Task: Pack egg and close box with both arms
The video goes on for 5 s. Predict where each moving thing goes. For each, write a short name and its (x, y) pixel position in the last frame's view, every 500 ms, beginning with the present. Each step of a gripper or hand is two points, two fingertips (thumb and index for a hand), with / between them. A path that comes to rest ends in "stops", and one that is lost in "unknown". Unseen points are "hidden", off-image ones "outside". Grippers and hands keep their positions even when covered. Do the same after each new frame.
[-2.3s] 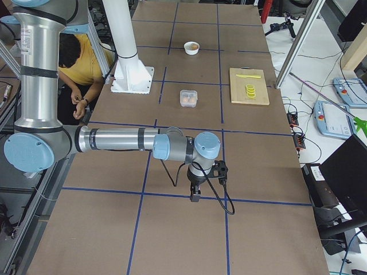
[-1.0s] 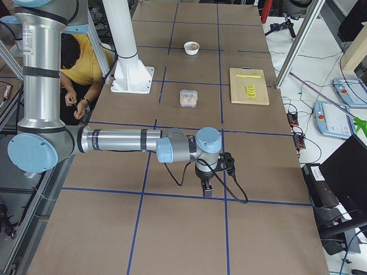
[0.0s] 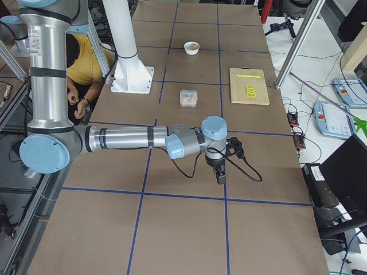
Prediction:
human hand on the left: (78, 100)/(75, 104) (80, 99)/(76, 103) (80, 100)/(76, 104) (79, 99)/(76, 103) (77, 94)/(78, 98) (77, 93)/(76, 97) (77, 92)/(75, 96) (74, 96)/(71, 101) (76, 95)/(73, 100) stops
robot's left gripper: outside/(216, 0) (216, 13)/(208, 15) (209, 29)/(201, 31) (202, 39)/(196, 42) (197, 43)/(192, 45) (196, 43)/(191, 46) (195, 44)/(190, 47) (195, 45)/(189, 48) (194, 48)/(188, 50) stops

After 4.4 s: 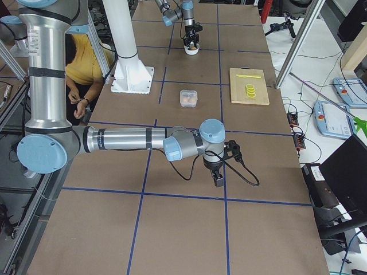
brown egg: (194, 47) (194, 47) (194, 47) (196, 44) (198, 40) (198, 43) (195, 58) (192, 73) (189, 83) (189, 88) (190, 91)
human hand on the left: (79, 99)/(76, 103) (78, 97)/(75, 101) (77, 95)/(74, 100) (75, 95)/(72, 100) (73, 94)/(71, 100) (72, 94)/(70, 100) (72, 93)/(71, 99) (73, 92)/(71, 98) (74, 92)/(73, 97) stops
robot's left gripper: (194, 49)/(189, 52) (195, 51)/(189, 53) (194, 51)/(190, 52) (194, 47)/(190, 48) (199, 41)/(194, 42) (203, 41)/(197, 42) (201, 55)/(195, 56) (194, 75)/(188, 76) (191, 86)/(185, 87) (191, 88)/(185, 89) (191, 88)/(183, 90)

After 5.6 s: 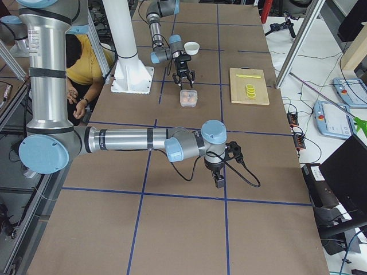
human hand on the left: (77, 95)/(76, 102) (76, 91)/(74, 96) (75, 86)/(73, 90) (76, 88)/(73, 92) (73, 85)/(71, 90) (71, 83)/(68, 88) (72, 83)/(68, 89) (75, 89)/(72, 94) (77, 95)/(74, 100) (75, 92)/(72, 97) (73, 90)/(70, 94)
robot's left gripper: (191, 88)/(182, 90) (195, 82)/(182, 85) (202, 70)/(191, 74) (217, 47)/(206, 52) (231, 21)/(222, 27) outside/(226, 5) outside/(213, 1) outside/(202, 2) outside outside outside

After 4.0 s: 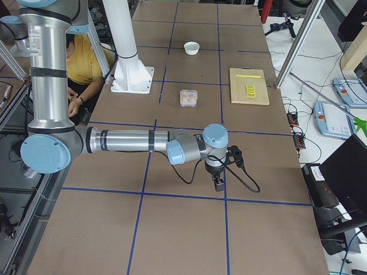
human hand on the left: (77, 95)/(75, 100) (75, 92)/(72, 97) (73, 90)/(70, 94) (71, 87)/(68, 92) outside (73, 91)/(69, 96) (73, 89)/(69, 94) (73, 87)/(70, 91) (75, 87)/(71, 92) (77, 88)/(73, 93) (75, 92)/(71, 97)
robot's left gripper: outside/(203, 0) outside stops
robot's right gripper: (211, 170)/(217, 188) (211, 170)/(217, 188) (211, 166)/(216, 183) (207, 148)/(208, 152) (197, 115)/(197, 115) (192, 99)/(192, 99) (189, 84)/(189, 84) (189, 76)/(189, 76) (193, 86)/(193, 86) (197, 111)/(197, 111) (199, 148)/(199, 148)

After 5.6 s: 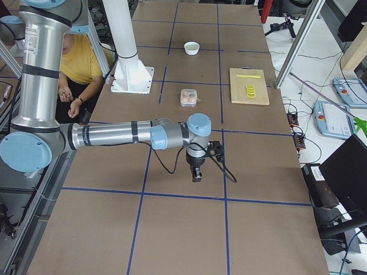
human hand on the left: (72, 97)/(69, 101) (71, 89)/(68, 94) (71, 81)/(68, 87) (69, 75)/(67, 81) (67, 74)/(63, 79) (66, 74)/(61, 78) (67, 76)/(62, 80) (68, 78)/(63, 82) (69, 80)/(64, 84) stops
robot's right gripper: (190, 171)/(192, 184) (180, 182)/(180, 201) (182, 183)/(181, 202) (187, 179)/(186, 199) stops

